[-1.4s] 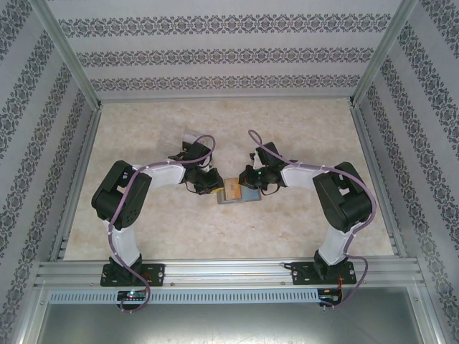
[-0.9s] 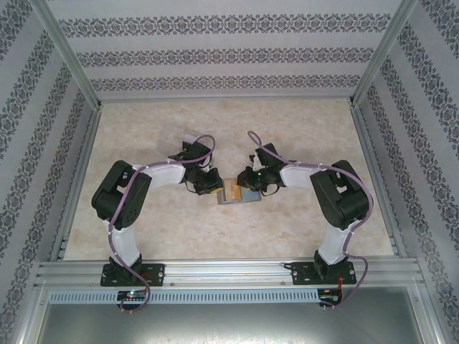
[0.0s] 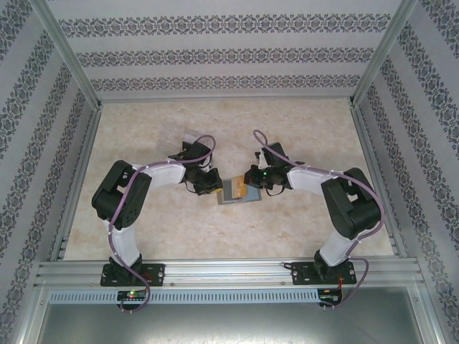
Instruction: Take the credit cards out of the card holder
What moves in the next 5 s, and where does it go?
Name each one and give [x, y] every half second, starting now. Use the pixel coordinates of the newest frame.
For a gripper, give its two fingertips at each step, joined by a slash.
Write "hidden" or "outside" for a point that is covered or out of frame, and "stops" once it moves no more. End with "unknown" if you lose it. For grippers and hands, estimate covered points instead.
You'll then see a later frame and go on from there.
orange credit card: [239, 186] [235, 172] [231, 158] [228, 147] [227, 140] [222, 133] [218, 134] [206, 140] [195, 146] [189, 154] [190, 156]
robot's left gripper: [222, 189]/[223, 189] [217, 175]/[227, 170] [217, 155]/[229, 146] [226, 146]/[230, 141] [226, 137]/[226, 137] [219, 129]/[219, 129] [216, 133]/[218, 129] [162, 159]/[175, 141] [135, 172]/[154, 156] stops
robot's right gripper: [243, 182]/[243, 182] [249, 171]/[250, 171] [241, 153]/[241, 153] [234, 143]/[234, 144] [231, 138]/[233, 142] [225, 140]/[226, 143] [226, 141]/[226, 141] [220, 151]/[221, 151] [196, 151]/[196, 151] [192, 159]/[192, 159] [193, 157]/[193, 157]

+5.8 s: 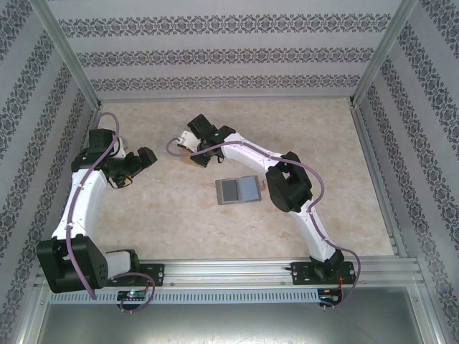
robot's left gripper: [134, 175]/[154, 160] [134, 175]/[154, 160] [135, 175]/[155, 160] [142, 177]/[160, 162] [166, 175]/[184, 162] [192, 183]/[208, 173] [210, 183]/[221, 177] [217, 183]/[225, 179] [225, 184]/[231, 181] stops
robot's right gripper: [195, 157]/[195, 156] [195, 158]/[196, 155] [203, 164]/[214, 155] [233, 187]/[248, 186] [235, 191]/[248, 189] [237, 190]/[249, 188] [240, 185]/[253, 183] [237, 190]/[248, 188] [239, 189]/[247, 188] stops

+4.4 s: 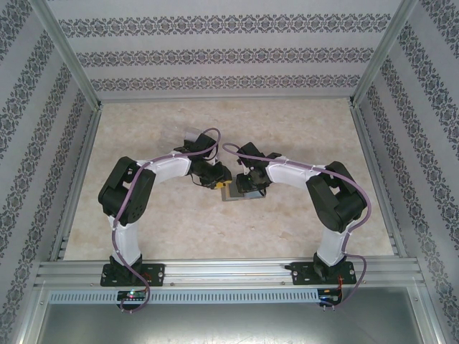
robot's left gripper: [226, 185]/[232, 182] [227, 185]/[233, 182] [232, 183]/[234, 182] [227, 181]/[230, 180] [238, 183]/[247, 179] [231, 180]/[238, 177] [231, 183]/[236, 180] [232, 183]/[237, 181] [235, 183]/[238, 181] [235, 184]/[237, 183] [231, 183]/[231, 182]
robot's right gripper: [240, 189]/[248, 188] [240, 189]/[247, 188] [240, 189]/[247, 188] [240, 183]/[251, 182] [249, 177]/[261, 177] [246, 181]/[252, 181] [243, 184]/[248, 184] stops

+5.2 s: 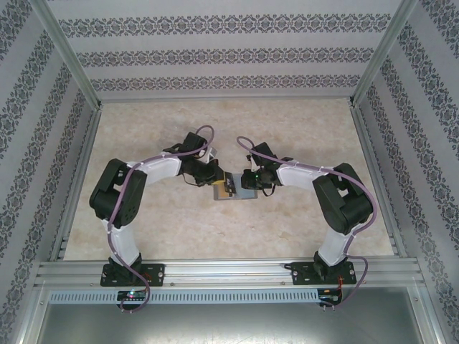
black credit card: [229, 183] [197, 156] [184, 150] [182, 150] [180, 150] [180, 149] [185, 145] [191, 141] [193, 142] [194, 144] [194, 146]
robot's left gripper: [225, 180]/[225, 180] [192, 156]/[192, 155] [178, 150]/[178, 150] [176, 149]/[176, 149] [174, 149]/[174, 149] [162, 163]/[171, 150] [141, 176]/[160, 161] stops
robot's right gripper: [243, 185]/[246, 185] [238, 175]/[250, 176] [196, 149]/[208, 152] [179, 150]/[187, 154] [181, 154]/[185, 156] [187, 155]/[187, 155] [195, 137]/[195, 137] [191, 142]/[191, 142] [193, 144]/[193, 144] [196, 147]/[196, 146] [195, 146]/[198, 141]

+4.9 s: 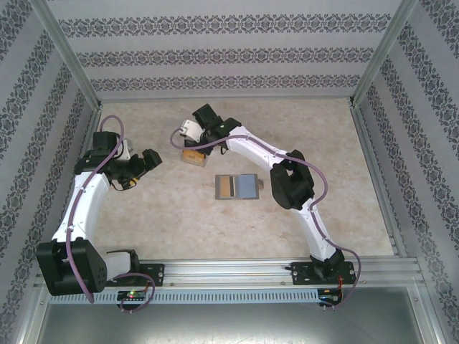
robot's left gripper: [140, 176]/[159, 162] [141, 177]/[161, 163] [157, 180]/[175, 166] [192, 183]/[210, 173] [215, 184]/[222, 180] [219, 188]/[222, 186] [220, 189]/[221, 189] [220, 189]/[221, 188] [219, 189]/[221, 188] [218, 188]/[221, 187] [222, 183]/[225, 182]
robot's right gripper: [196, 147]/[198, 143] [205, 150]/[215, 143] [230, 182]/[239, 183] [230, 179]/[236, 181] [233, 185]/[236, 186] [232, 186]/[235, 187] [231, 185]/[234, 186] [231, 186]/[234, 187] [233, 186]/[234, 186] [239, 185]/[239, 186] [236, 185]/[240, 187]

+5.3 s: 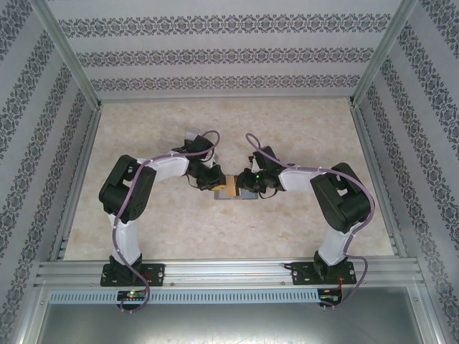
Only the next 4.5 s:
orange card with black stripe: [233, 186] [234, 185] [244, 178] [243, 157] [240, 150] [238, 147] [236, 144] [228, 143] [210, 144] [194, 144]
robot's left gripper: [224, 187]/[226, 186] [224, 187]/[226, 185] [224, 182]/[231, 179] [224, 153]/[235, 144] [236, 149]/[240, 142] [237, 142]/[237, 142] [235, 136]/[235, 136] [214, 146]/[222, 133] [151, 155]/[170, 141] [136, 162]/[158, 149]
robot's right gripper: [235, 186]/[238, 187] [237, 185]/[238, 185] [248, 181]/[248, 181] [249, 155]/[250, 155] [245, 149]/[246, 149] [244, 146]/[245, 150] [240, 148]/[240, 149] [236, 151]/[236, 151] [212, 148]/[212, 148] [198, 148]/[198, 148]

